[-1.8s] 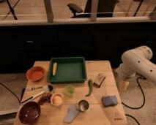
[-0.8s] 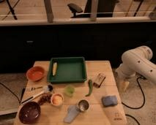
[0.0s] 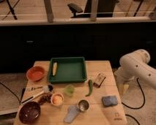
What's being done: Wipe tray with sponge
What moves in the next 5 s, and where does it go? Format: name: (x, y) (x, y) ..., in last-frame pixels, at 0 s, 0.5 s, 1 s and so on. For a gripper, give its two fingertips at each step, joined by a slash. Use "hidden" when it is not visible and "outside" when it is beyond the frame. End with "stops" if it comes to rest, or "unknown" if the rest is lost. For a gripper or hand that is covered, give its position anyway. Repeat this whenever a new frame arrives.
robot's right gripper: (121, 94)/(116, 76) (121, 97)/(115, 79) (121, 102)/(113, 84) (120, 106)/(111, 88) (119, 108)/(110, 91) (118, 110)/(109, 92) (117, 111)/(109, 94) (116, 112)/(108, 95) (115, 112)/(107, 96) (114, 113)/(107, 96) (113, 113)/(106, 97)

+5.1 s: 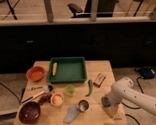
blue sponge: (110, 101) (110, 101) (110, 101) (110, 101) (110, 101) (110, 101) (110, 102) (110, 103) (111, 104) (112, 105) (112, 106)
robot's right gripper: (113, 113)/(106, 97) (113, 114)/(106, 97) (113, 114)/(106, 97) (113, 114)/(106, 97) (113, 114)/(106, 97) (113, 114)/(106, 97) (113, 114)/(107, 98) (113, 113)/(107, 99) (113, 113)/(107, 99) (111, 107)/(110, 103) (110, 104)/(110, 103)

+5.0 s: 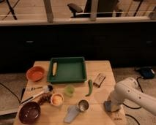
blue sponge: (112, 106) (113, 103) (111, 101) (109, 98) (105, 94) (101, 90) (97, 86) (96, 82) (94, 77) (93, 71) (92, 70)
robot's right gripper: (110, 104)/(110, 103) (111, 102)/(110, 100) (107, 98)/(106, 97) (105, 95)/(104, 94) (103, 93)/(102, 92) (98, 89)/(97, 88) (94, 84)/(93, 83) (92, 81)/(92, 80) (90, 76)/(90, 75) (90, 70)/(89, 69) (89, 68)/(89, 67)

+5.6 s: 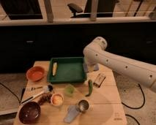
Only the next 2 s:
blue sponge: (91, 67) (89, 66) (87, 66) (86, 65) (84, 65)
robot's right gripper: (88, 66)/(88, 65) (86, 65)/(86, 64) (84, 64)/(84, 63) (82, 64)/(82, 64) (81, 64)/(80, 64)

